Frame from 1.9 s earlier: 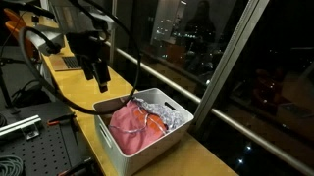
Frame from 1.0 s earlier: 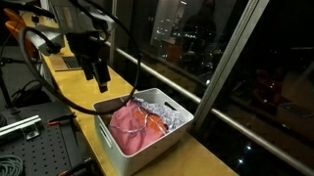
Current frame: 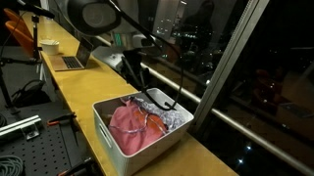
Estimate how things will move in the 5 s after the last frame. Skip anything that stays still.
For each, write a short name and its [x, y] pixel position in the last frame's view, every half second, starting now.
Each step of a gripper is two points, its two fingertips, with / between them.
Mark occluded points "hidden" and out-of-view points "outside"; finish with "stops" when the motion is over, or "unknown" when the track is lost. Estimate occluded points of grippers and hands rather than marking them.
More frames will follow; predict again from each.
pink garment with patterned trim: [144, 125] [144, 126] [144, 127] [144, 127] [146, 120] [145, 96] [140, 57] [123, 32] [114, 60] [106, 78] [104, 89]
gripper: [144, 91]/[130, 83] [160, 112]/[147, 103] [163, 129]/[151, 120] [159, 129]/[153, 124] [162, 114]/[160, 113] [164, 78]/[164, 78] [157, 33]/[157, 33] [124, 13]/[124, 12] [116, 45]/[116, 44] [110, 65]/[110, 65] [116, 69]/[110, 66]

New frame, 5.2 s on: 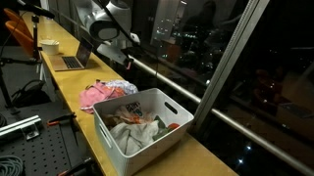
white towel: [134, 136] [134, 136] [134, 136] [135, 136] [135, 136] [140, 128] [145, 120] [146, 101] [139, 66] [117, 61] [102, 61]
brown plush toy: [115, 121] [115, 121] [115, 121] [115, 121] [115, 122] [123, 106] [132, 90] [133, 65] [119, 28] [101, 28] [87, 34]
peach printed cloth: [133, 114] [133, 114] [133, 114] [134, 117] [134, 120] [143, 111] [151, 101] [152, 81] [139, 43] [119, 44] [104, 48]
gripper: [126, 70]/[118, 66] [151, 93]/[138, 85] [148, 129]/[135, 117] [138, 139]/[126, 127] [138, 143]/[129, 132] [140, 136]/[137, 132] [148, 113]/[148, 113] [157, 78]/[157, 78] [136, 38]/[136, 38] [110, 28]/[110, 28] [106, 47]/[106, 47]

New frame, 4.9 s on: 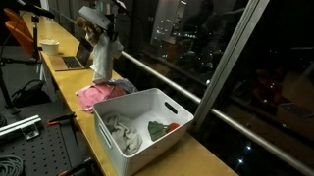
white towel: [102, 58] [103, 70] [101, 81] [100, 85] stops
brown plush toy: [88, 28] [86, 50] [82, 76] [79, 87] stops
peach printed cloth: [105, 44] [102, 60] [102, 74] [102, 80] stops
red plush vegetable with green leaves: [163, 130] [163, 130] [163, 130] [163, 130] [163, 130] [163, 130] [164, 130] [165, 131] [166, 131] [165, 122] [157, 95]
gripper: [107, 42]/[107, 42] [104, 58]/[101, 57] [110, 64]/[101, 58] [132, 74]/[120, 67] [153, 100]/[139, 91] [162, 118]/[148, 109] [171, 130]/[158, 120] [175, 134]/[165, 126] [173, 133]/[170, 130] [173, 122]/[172, 121] [163, 89]/[161, 89]

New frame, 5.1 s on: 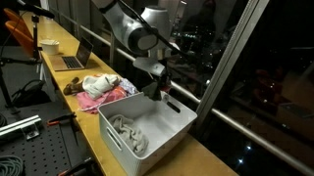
red plush vegetable with green leaves: [156, 91] [137, 68] [124, 74] hidden hidden hidden hidden hidden hidden hidden hidden
grey towel: [131, 136] [131, 136] [131, 136] [131, 136] [131, 136] [131, 136] [131, 137] [132, 134] [138, 128] [152, 91] [140, 60]
small grey sock: [117, 122] [117, 122] [117, 122] [117, 122] [117, 122] [117, 123] [117, 124] [118, 126] [120, 128] stops
gripper: [160, 86]/[159, 85] [140, 64]/[138, 63] [128, 69]/[126, 69] [132, 73]/[122, 69] [146, 104]/[130, 96] [141, 138]/[127, 127] [138, 142]/[126, 131] [139, 138]/[134, 133] [145, 129]/[142, 126] [162, 86]/[158, 84] [144, 48]/[140, 48]

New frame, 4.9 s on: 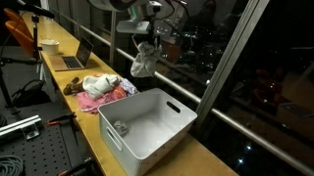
white towel: [100, 85] [100, 85] [100, 85] [100, 85] [100, 85] [100, 85] [100, 85] [100, 85] [99, 86] [97, 86] [95, 80]
brown plush toy: [79, 87] [79, 87] [79, 87] [79, 87] [79, 87] [79, 87] [79, 87] [79, 86] [79, 86] [78, 85] [78, 80]
grey towel: [146, 60] [125, 59] [123, 77] [123, 85] [123, 85] [123, 85] [123, 85] [123, 85] [121, 85] [120, 85] [117, 82]
gripper: [151, 54]/[147, 53] [130, 53]/[126, 52] [128, 58]/[118, 56] [128, 58]/[114, 54] [127, 58]/[114, 54] [127, 59]/[114, 54] [120, 65]/[107, 61] [110, 81]/[98, 78] [107, 93]/[96, 89] [104, 89]/[98, 88] [97, 77]/[97, 77]

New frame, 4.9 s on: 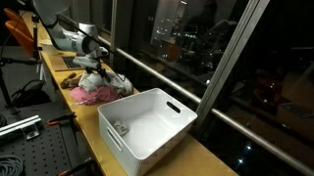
white towel: [94, 81] [97, 74] [105, 58] [137, 67] [137, 88] [136, 110] [139, 122] stops
grey towel: [117, 83] [117, 78] [121, 61] [151, 64] [150, 84] [148, 104] [153, 121] stops
gripper: [98, 79]/[97, 79] [101, 65]/[101, 65] [116, 44]/[116, 44] [148, 46]/[148, 46] [160, 73]/[160, 73] [142, 93]/[141, 93] [135, 87]/[127, 86] [117, 65]/[105, 64] [108, 76]/[97, 75] [109, 81]/[98, 80] [108, 83]/[103, 82]

